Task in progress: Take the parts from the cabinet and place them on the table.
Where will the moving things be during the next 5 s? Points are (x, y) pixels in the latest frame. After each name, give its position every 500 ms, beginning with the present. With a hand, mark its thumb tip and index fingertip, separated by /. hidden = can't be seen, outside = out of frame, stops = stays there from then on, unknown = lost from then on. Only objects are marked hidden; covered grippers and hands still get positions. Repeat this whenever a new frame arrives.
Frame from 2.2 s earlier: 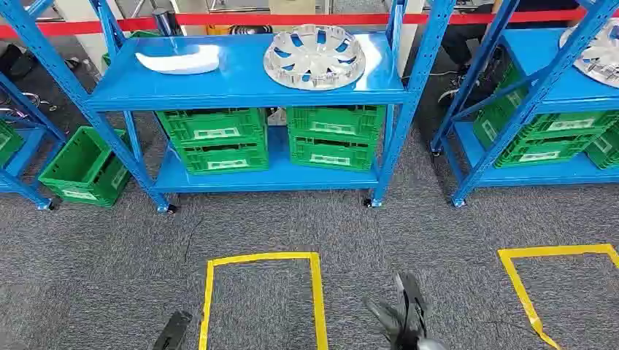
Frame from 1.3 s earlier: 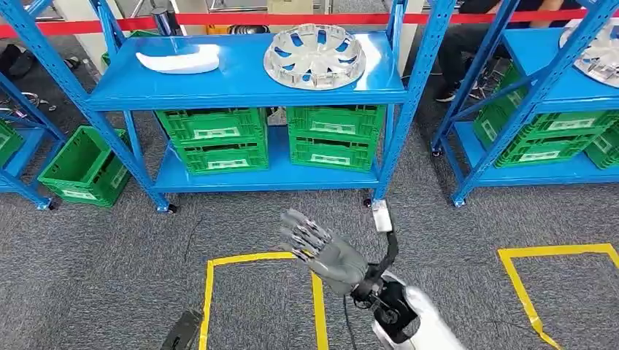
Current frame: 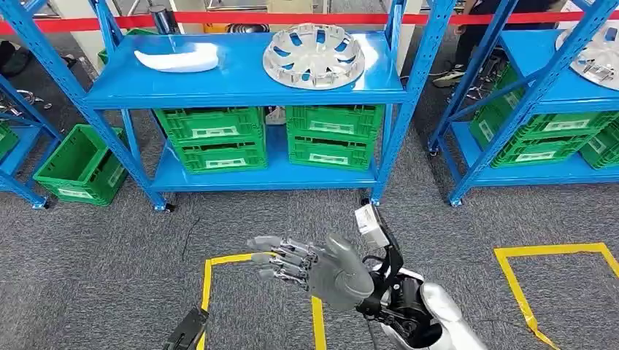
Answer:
silver wheel cover: (313, 56) (309, 56) (310, 60) (312, 73) (306, 90) (310, 110) (315, 131) (320, 146) (325, 159) (322, 168) (320, 178)
right robot hand: (329, 238)/(248, 242) (334, 249)/(241, 256) (338, 257)/(237, 265) (339, 259)/(236, 267) (339, 260)/(235, 268) (340, 261)/(235, 268) (341, 261)/(234, 269) (343, 263)/(235, 271) (344, 265)/(237, 273) (323, 269)/(258, 249) (301, 274)/(279, 225)

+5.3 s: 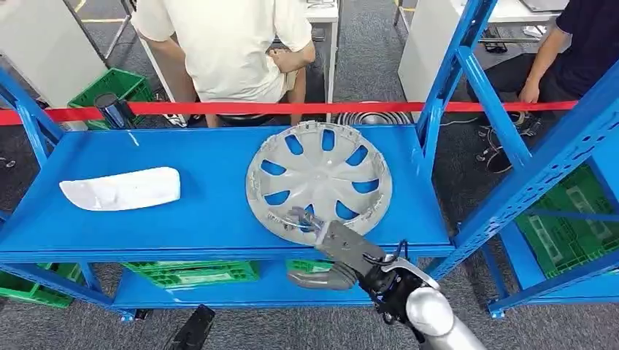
silver wheel cover: (318, 184) (310, 186) (302, 188) (294, 190) (294, 190) (297, 192) (308, 199) (311, 198) (300, 187) (268, 176) (229, 215)
right robot hand: (288, 277)/(291, 211) (289, 271)/(293, 202) (290, 265)/(295, 193) (290, 259)/(297, 185) (291, 258)/(288, 209) (293, 258)/(283, 230) (298, 261)/(289, 239) (295, 261)/(287, 237) (278, 248)/(282, 218) (282, 246)/(295, 206) (306, 299)/(274, 250)

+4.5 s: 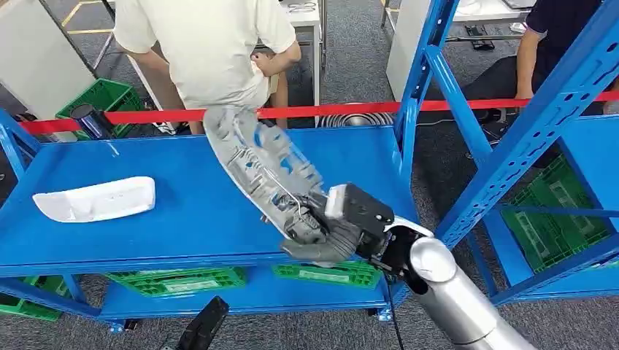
silver wheel cover: (268, 176) (229, 215) (186, 235) (180, 252) (180, 266) (188, 263) (193, 261) (194, 257) (195, 252) (197, 249) (199, 247)
right robot hand: (282, 246)/(295, 206) (306, 299)/(274, 250) (324, 344)/(273, 288) (347, 349)/(270, 311) (348, 349)/(273, 331) (353, 349)/(279, 334) (355, 349)/(282, 336) (356, 349)/(285, 335) (359, 349)/(290, 332) (361, 349)/(293, 329) (362, 349)/(294, 327)

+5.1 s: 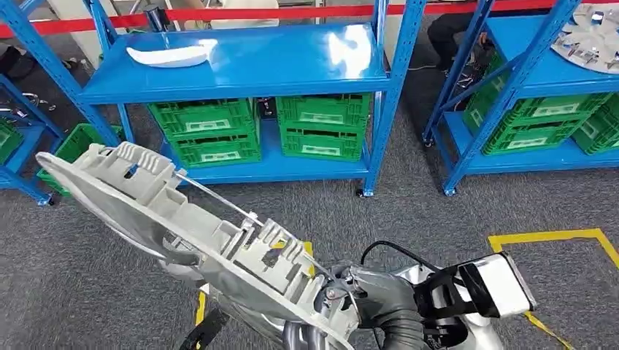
right robot hand: (362, 349)/(294, 327) (367, 349)/(300, 328) (361, 349)/(292, 329) (360, 349)/(292, 336) (359, 349)/(291, 337) (360, 349)/(291, 340) (356, 349)/(285, 338) (352, 349)/(280, 327) (347, 349)/(276, 320) stops

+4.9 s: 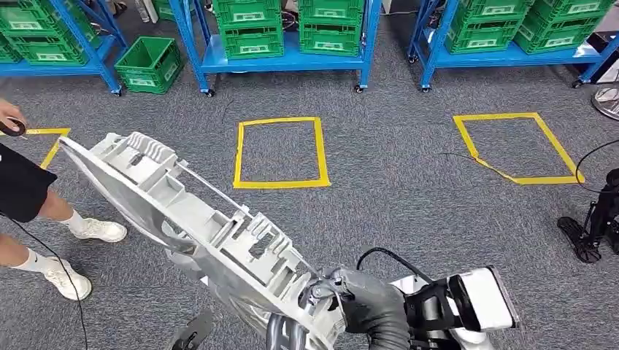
silver wheel cover: (201, 243) (191, 241) (189, 242) (187, 240) stops
right robot hand: (348, 349)/(276, 317) (350, 349)/(279, 328) (351, 349)/(279, 332) (350, 349)/(278, 334) (352, 349)/(281, 333) (353, 349)/(283, 334) (354, 349)/(285, 336) (355, 349)/(285, 339) stops

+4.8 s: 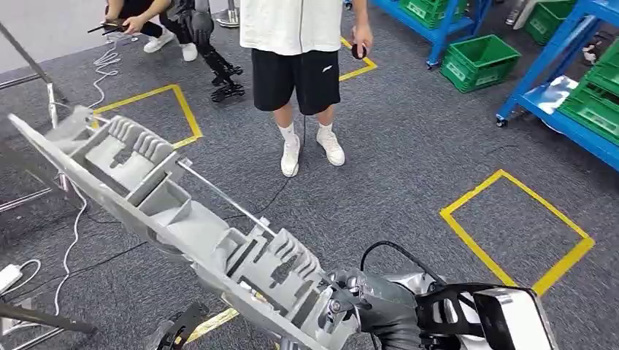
silver wheel cover: (186, 235) (187, 238) (187, 241) (185, 241) (182, 241) (183, 243) (184, 244) (184, 244) (188, 241) (187, 242) (176, 245)

